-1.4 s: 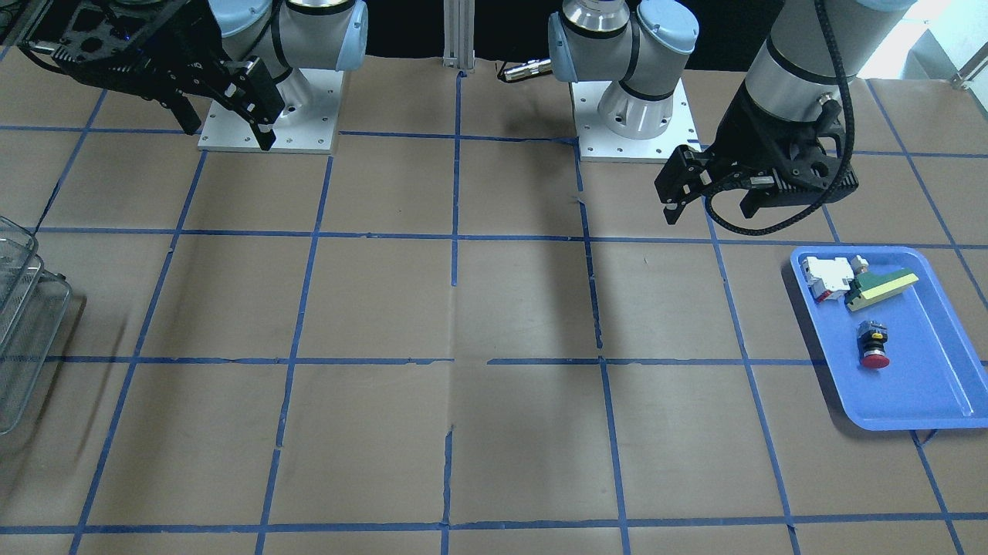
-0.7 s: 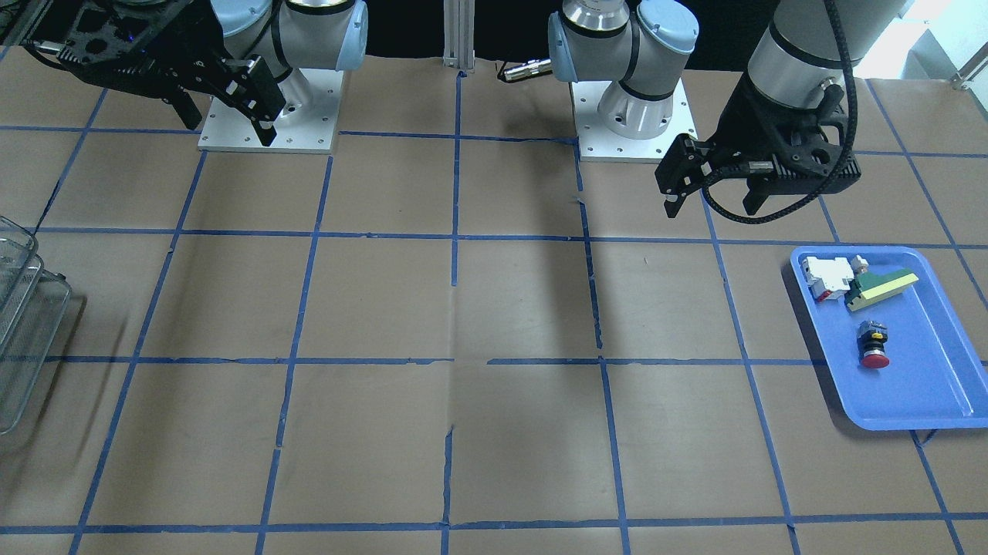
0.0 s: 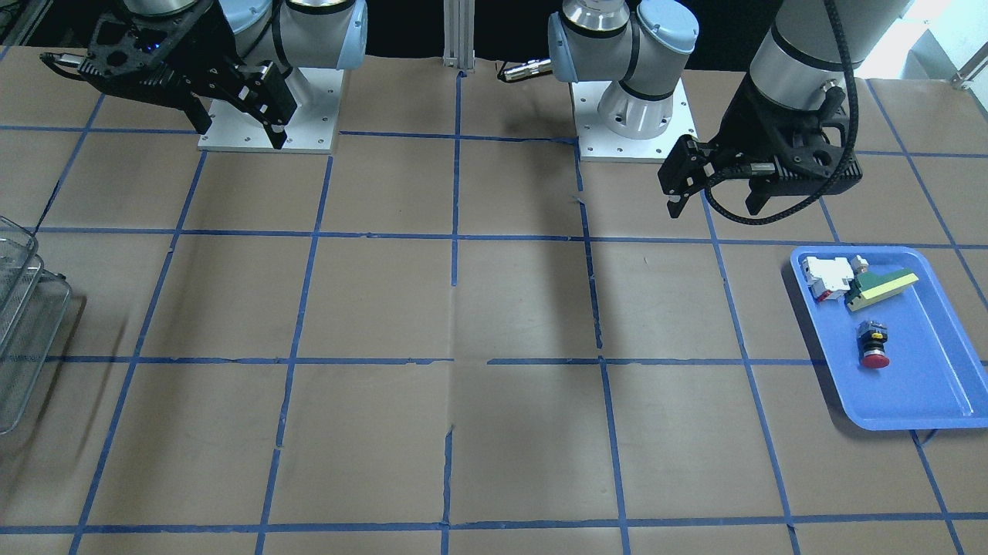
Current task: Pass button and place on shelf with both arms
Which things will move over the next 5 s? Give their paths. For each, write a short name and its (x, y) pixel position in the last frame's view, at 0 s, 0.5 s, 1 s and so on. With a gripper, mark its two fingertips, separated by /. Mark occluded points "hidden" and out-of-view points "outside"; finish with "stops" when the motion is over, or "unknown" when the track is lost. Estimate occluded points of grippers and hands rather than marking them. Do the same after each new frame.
red push button: (874, 344) (874, 344) (874, 344) (874, 344) (874, 344) (874, 344) (874, 344) (874, 344) (876, 343) (878, 341) (845, 317)
robot's left gripper: (745, 211)/(674, 213) (786, 219)/(717, 221) (887, 248)/(820, 242) (925, 299)/(862, 287) (930, 334)/(872, 318) (921, 343)/(865, 327) (897, 336)/(848, 321) (889, 334)/(843, 321) (878, 334)/(844, 324) (875, 329)/(857, 324) (856, 311)/(836, 302)
robot's right gripper: (277, 144)/(209, 130) (288, 153)/(223, 139) (289, 151)/(225, 136) (286, 149)/(222, 135) (285, 157)/(221, 143) (284, 167)/(220, 153) (282, 169)/(218, 155) (280, 169)/(218, 152) (297, 173)/(259, 141) (307, 173)/(289, 138) (322, 156)/(312, 125)

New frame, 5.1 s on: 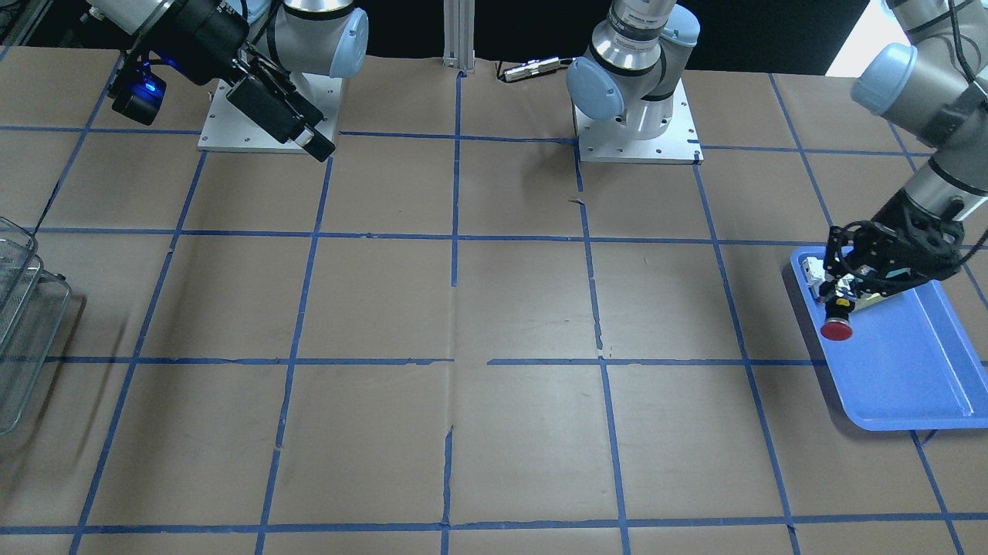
red push button: (840, 313) (717, 264) (594, 216) (515, 190) (486, 190) (462, 189) (455, 188) (449, 187) (446, 186) stops
robot's left gripper: (843, 305)/(823, 296) (725, 264)/(708, 249) (595, 213)/(585, 195) (531, 200)/(526, 182) (504, 199)/(501, 180) (489, 206)/(485, 187) (481, 204)/(477, 185) (476, 202)/(472, 183) stops
robot's right gripper: (326, 154)/(317, 124) (324, 165)/(322, 131) (263, 181)/(278, 141) (244, 188)/(266, 145) (265, 211)/(285, 164) (312, 199)/(327, 150) (354, 190)/(364, 144) (370, 202)/(379, 154) (400, 193)/(403, 146) (406, 196)/(407, 147) (408, 198)/(410, 148)

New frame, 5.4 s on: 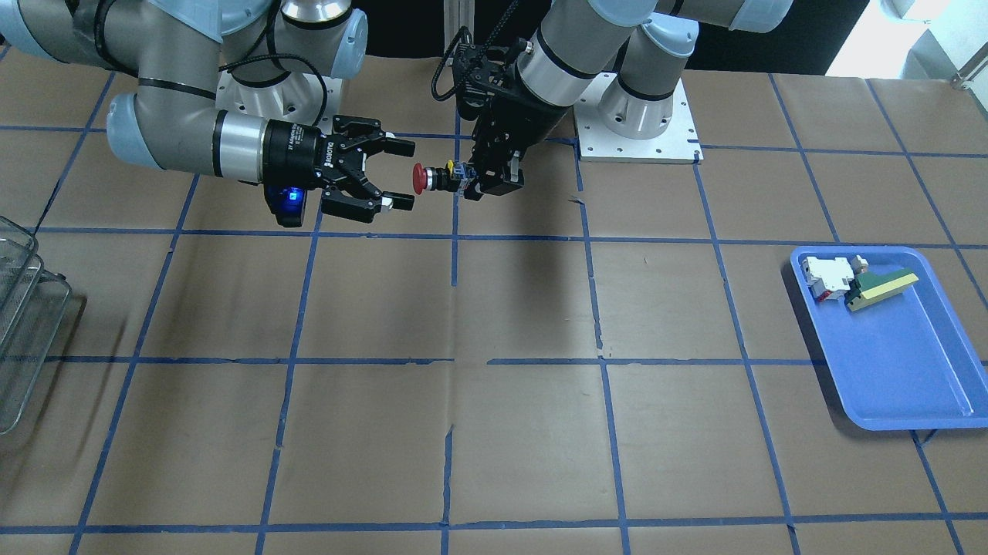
red push button: (442, 177) (442, 176) (442, 176) (440, 174) (437, 171) (434, 168) (383, 182) (287, 191) (151, 193) (16, 196) hidden
robot's left gripper: (470, 196)/(467, 177) (470, 195)/(467, 177) (470, 196)/(468, 178) (470, 195)/(467, 177) (470, 197)/(467, 173) (472, 203)/(466, 167) (495, 210)/(483, 159) (603, 254)/(565, 204) (663, 269)/(603, 229) (696, 263)/(627, 243) (727, 221)/(656, 213)
robot's right gripper: (413, 200)/(414, 150) (434, 189)/(431, 140) (435, 187)/(433, 141) (438, 182)/(436, 149) (438, 177)/(437, 155) (433, 178)/(432, 155) (395, 193)/(395, 171) (310, 198)/(306, 179) (180, 194)/(162, 182) (17, 190)/outside outside

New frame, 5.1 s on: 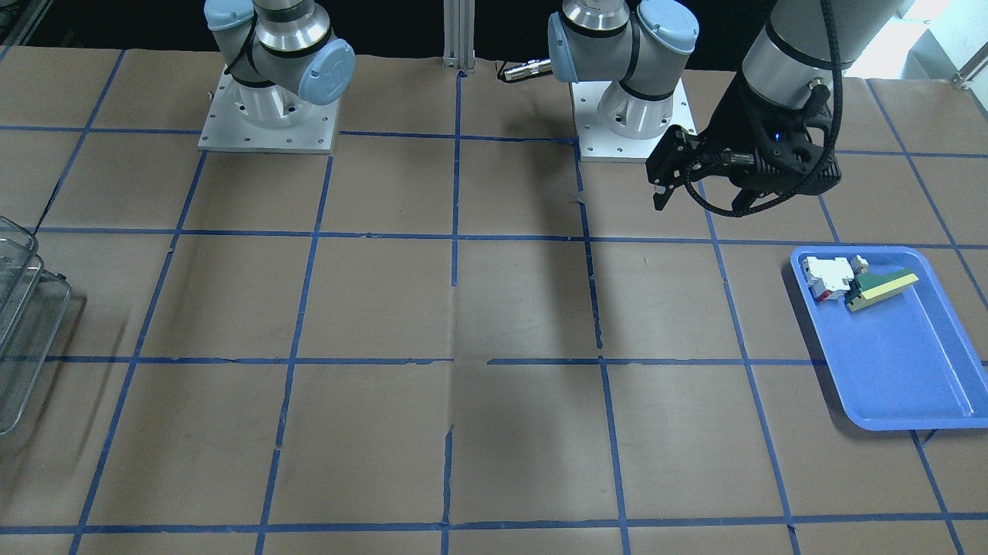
robot's left gripper: (732, 209)/(661, 203) (753, 171)/(679, 168) (743, 179)/(669, 173) (742, 171)/(668, 165) (739, 156)/(665, 150) (752, 161)/(677, 159) (747, 167)/(676, 171) (758, 175)/(685, 179) (765, 192)/(691, 198) (754, 200)/(679, 205) (758, 186)/(679, 187)
robot's right gripper: outside outside outside outside outside outside (18, 203)/outside (168, 185)/(96, 170) (251, 125)/(181, 116) (286, 136)/(214, 132) (268, 157)/(194, 150)

